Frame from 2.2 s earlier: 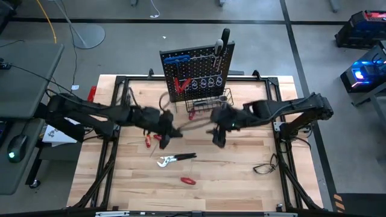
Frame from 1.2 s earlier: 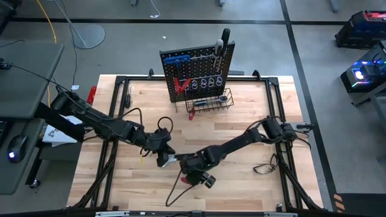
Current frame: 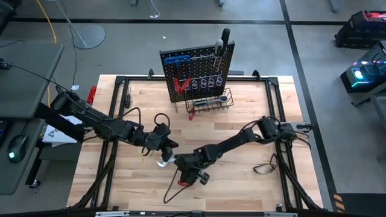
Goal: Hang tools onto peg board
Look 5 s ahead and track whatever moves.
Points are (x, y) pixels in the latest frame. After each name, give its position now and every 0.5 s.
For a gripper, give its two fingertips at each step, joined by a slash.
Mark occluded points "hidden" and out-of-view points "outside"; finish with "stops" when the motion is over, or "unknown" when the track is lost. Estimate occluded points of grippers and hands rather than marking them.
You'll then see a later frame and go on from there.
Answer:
red T-handle hex key: (185, 183) (192, 175) (192, 155) (187, 111) (187, 85) (184, 83) (182, 82) (180, 81) (178, 77) (186, 90) (192, 101)
robot's left gripper: (178, 145)/(178, 145) (179, 143)/(179, 143) (172, 126)/(172, 126) (172, 101)/(174, 105) (170, 83)/(174, 92) (180, 83)/(183, 91) (180, 78)/(184, 86) (181, 79)/(182, 80) (179, 77)/(179, 78) (181, 85)/(182, 87) (193, 103)/(194, 105)
robot's right gripper: (188, 178)/(185, 175) (198, 168)/(198, 168) (199, 153)/(199, 153) (191, 113)/(191, 113) (191, 88)/(191, 88) (190, 83)/(190, 83) (185, 85)/(185, 85) (184, 85)/(184, 85) (182, 93)/(185, 88) (205, 99)/(212, 90) (204, 111)/(207, 101)

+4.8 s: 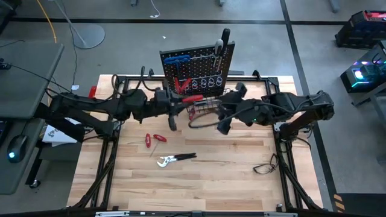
red T-handle hex key: (192, 99) (192, 107) (192, 106) (192, 107) (197, 109) (209, 115) (208, 104) (206, 80) (201, 75) (197, 76) (196, 81)
robot's left gripper: (194, 98)/(194, 100) (194, 106)/(194, 108) (194, 105)/(194, 108) (193, 105)/(194, 107) (190, 94)/(193, 103) (182, 101)/(184, 111) (175, 113)/(177, 118) (171, 109)/(173, 114) stops
robot's right gripper: (210, 108)/(215, 98) (198, 114)/(200, 103) (193, 111)/(194, 101) (192, 108)/(193, 106) (197, 106)/(198, 104) (213, 115)/(213, 113) (205, 118)/(206, 118) (209, 76)/(210, 75) (201, 73)/(203, 73) (196, 78)/(198, 77) (193, 82)/(199, 78)

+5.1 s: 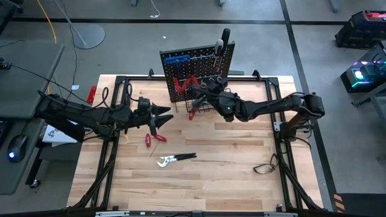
red T-handle hex key: (159, 140) (159, 140) hidden hidden hidden hidden hidden hidden (183, 139) (194, 143) (197, 139)
robot's left gripper: (171, 109)/(173, 115) (160, 134)/(162, 140) (157, 142)/(163, 144) (158, 142)/(162, 144) (153, 137)/(157, 139) (154, 139)/(157, 141) (166, 140)/(166, 140) (180, 142)/(180, 142) (184, 141)/(184, 141) (195, 147)/(195, 147) (197, 141)/(197, 141)
robot's right gripper: (193, 84)/(201, 78) (204, 96)/(215, 87) (205, 107)/(215, 99) (204, 110)/(213, 100) (204, 109)/(213, 100) (204, 109)/(213, 100) (205, 114)/(213, 104) (203, 128)/(205, 115) (203, 130)/(199, 117) (202, 143)/(197, 130) (203, 145)/(198, 133)

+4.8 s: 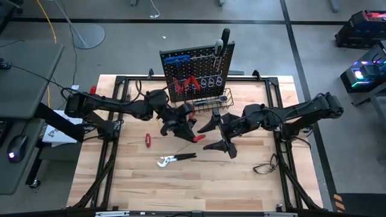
red T-handle hex key: (197, 140) (197, 137) (200, 135) (215, 126) (219, 101) (211, 85) (206, 82) (207, 82) (209, 84) (212, 86) (212, 86)
robot's left gripper: (197, 142)/(197, 142) (197, 140)/(197, 140) (198, 139)/(198, 139) (195, 138)/(195, 138) (178, 151)/(178, 151) (177, 148)/(177, 148) stops
robot's right gripper: (203, 147)/(198, 133) (201, 141)/(198, 133) (199, 138)/(198, 137) (218, 136)/(218, 134) (223, 97)/(224, 96) (210, 86)/(211, 84) (209, 83)/(210, 82) (208, 85)/(211, 81) (207, 80)/(214, 72) (213, 98)/(218, 91) (214, 93)/(219, 92)

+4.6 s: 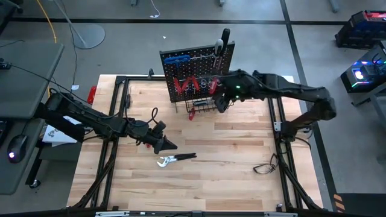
red T-handle hex key: (212, 86) (212, 86) (212, 86) (212, 86) (212, 86) (219, 84) (227, 88) (234, 91) (223, 88) hidden hidden
robot's right gripper: (213, 97)/(218, 92) (213, 91)/(218, 91) (211, 86)/(215, 86) (210, 83)/(213, 83) (211, 82)/(212, 82) (218, 82)/(219, 82) (222, 88)/(223, 88) (237, 92)/(238, 92) (224, 91)/(225, 89) (213, 86)/(214, 84) (211, 81)/(212, 79)

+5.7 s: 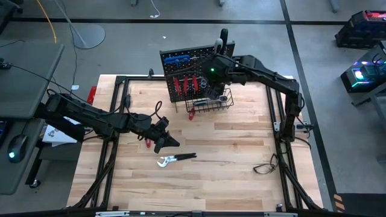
red T-handle hex key: hidden hidden hidden (211, 75) (212, 78) hidden (215, 104) (212, 111) (207, 120) (206, 122) (205, 123)
robot's left gripper: (179, 145)/(179, 145) (180, 145)/(180, 145) (180, 145)/(180, 145) (180, 143)/(180, 143) (180, 143)/(180, 143) (180, 142)/(180, 142) (182, 138)/(182, 138) (195, 123)/(195, 130) (204, 125)/(206, 134) (205, 127)/(206, 131) (206, 130)/(206, 130)
robot's right gripper: (209, 80)/(210, 78) (209, 81)/(210, 80) (210, 80)/(211, 78) (212, 79)/(213, 78) (213, 79)/(213, 77) (213, 81)/(214, 80) (216, 100)/(217, 98) (211, 116)/(211, 114) (208, 123)/(209, 122) (206, 126)/(206, 124) (204, 128)/(205, 124)

